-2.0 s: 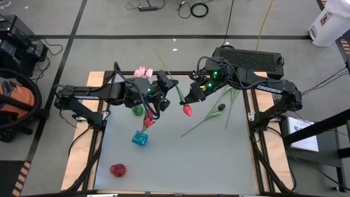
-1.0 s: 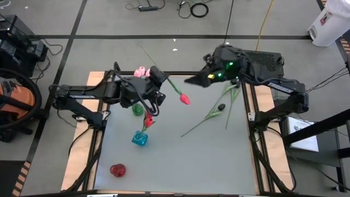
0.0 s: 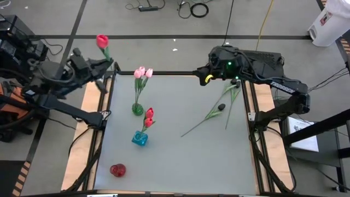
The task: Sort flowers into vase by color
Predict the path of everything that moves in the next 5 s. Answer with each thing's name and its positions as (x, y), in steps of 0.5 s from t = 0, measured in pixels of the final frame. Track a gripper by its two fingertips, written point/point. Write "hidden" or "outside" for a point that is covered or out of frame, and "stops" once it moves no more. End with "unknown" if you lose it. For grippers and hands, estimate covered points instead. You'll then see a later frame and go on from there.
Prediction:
red tulip: (107, 59) (119, 83) (119, 90) (121, 96) (128, 103) (135, 108) (140, 112) (141, 116) (141, 120) (141, 126) (141, 129)
robot's left gripper: (114, 60)/(114, 60) (122, 88)/(122, 88) (128, 97)/(128, 97) (123, 99)/(123, 99) (130, 107)/(130, 107) (140, 116)/(140, 117) (143, 114)/(143, 115) (143, 121)/(143, 122) (141, 123)/(141, 125) (140, 125)/(140, 128) (134, 124)/(132, 130)

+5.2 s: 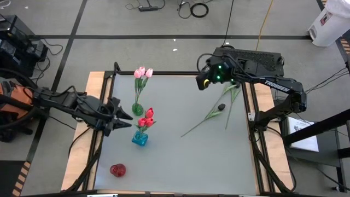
robot's left gripper: (132, 119)/(131, 126) (129, 99)/(130, 106) (119, 80)/(122, 86) (115, 75)/(118, 82) (115, 75)/(118, 81) stops
robot's right gripper: (196, 79)/(201, 76) (213, 90)/(220, 89) (225, 97)/(232, 96) (227, 104)/(234, 103) (230, 96)/(237, 97) (234, 91)/(240, 92) (233, 99)/(239, 100) (229, 98)/(235, 100) (229, 97)/(234, 98) (231, 99)/(232, 99) (236, 102)/(236, 102)

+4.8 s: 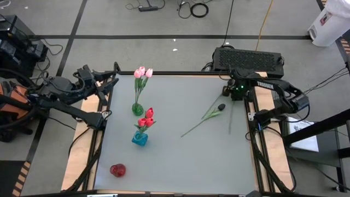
black tulip: (233, 103) (234, 97) (234, 86) (225, 67) (200, 66) (180, 73) (175, 77) (175, 79) (174, 83) (172, 85) (171, 85)
robot's left gripper: (116, 73)/(120, 79) (116, 73)/(120, 80) (116, 73)/(120, 80) (117, 74)/(120, 80) (126, 78)/(127, 86) (142, 77)/(143, 85) (161, 76)/(161, 83) (173, 76)/(172, 83) (174, 76)/(173, 82) (174, 76)/(173, 82) (175, 78)/(174, 83)
robot's right gripper: (233, 101)/(233, 101) (238, 99)/(238, 99) (236, 80)/(236, 80) (229, 62)/(229, 62) (195, 64)/(195, 64) (175, 74)/(175, 74) (172, 80)/(172, 80) (172, 81)/(172, 80) (173, 84)/(173, 84) (170, 88)/(170, 88) (169, 87)/(169, 87)

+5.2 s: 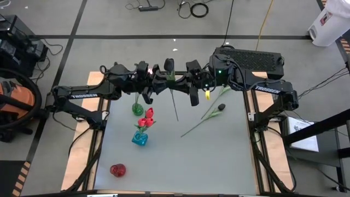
black tulip: (171, 84) (170, 84) (147, 80) (123, 76) (102, 90) (94, 107) (96, 111) (94, 115) (85, 125) (89, 133) (96, 143)
robot's left gripper: (174, 80)/(174, 82) (173, 81)/(173, 82) (156, 76)/(156, 77) (127, 69)/(127, 70) (107, 89)/(107, 90) (97, 109)/(97, 109) (100, 110)/(100, 110) (99, 113)/(98, 113) (77, 130)/(77, 130) (83, 135)/(82, 135) (98, 143)/(97, 143)
robot's right gripper: (169, 87)/(169, 87) (169, 87)/(169, 84) (170, 87)/(171, 80) (171, 86)/(171, 79) (171, 82)/(173, 75) (172, 77)/(175, 71) stops

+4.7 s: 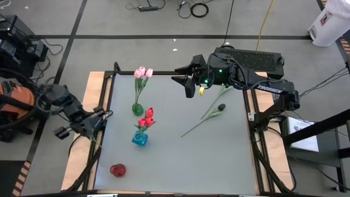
black tulip: (91, 136) (97, 145) (101, 155) (105, 164) (110, 168) (112, 170) (116, 170) (119, 169) (123, 168) (124, 167) (125, 166)
robot's left gripper: (93, 140)/(92, 140) (99, 147)/(98, 148) (102, 159)/(101, 159) (105, 168)/(105, 169) (110, 172)/(109, 172) (112, 173)/(111, 173) (112, 173)/(111, 173) (114, 172)/(110, 174) (116, 170)/(107, 175) (112, 162)/(102, 168) (108, 148)/(99, 154)

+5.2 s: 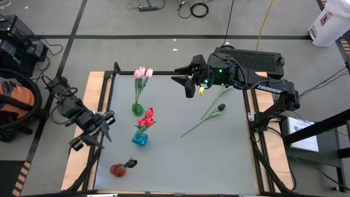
robot's left gripper: (112, 143)/(104, 149) (119, 125)/(118, 126) (121, 114)/(121, 114) (121, 102)/(121, 103) (121, 99)/(121, 99) (121, 99)/(121, 99) (121, 99)/(122, 100) stops
robot's right gripper: (172, 77)/(175, 71) (172, 77)/(175, 71) (172, 77)/(175, 71) (172, 77)/(175, 71) (171, 77)/(174, 73) (171, 87)/(175, 87) (189, 102)/(196, 104) (207, 113)/(215, 115) (204, 117)/(211, 118) (214, 114)/(220, 116) (215, 115)/(219, 119)

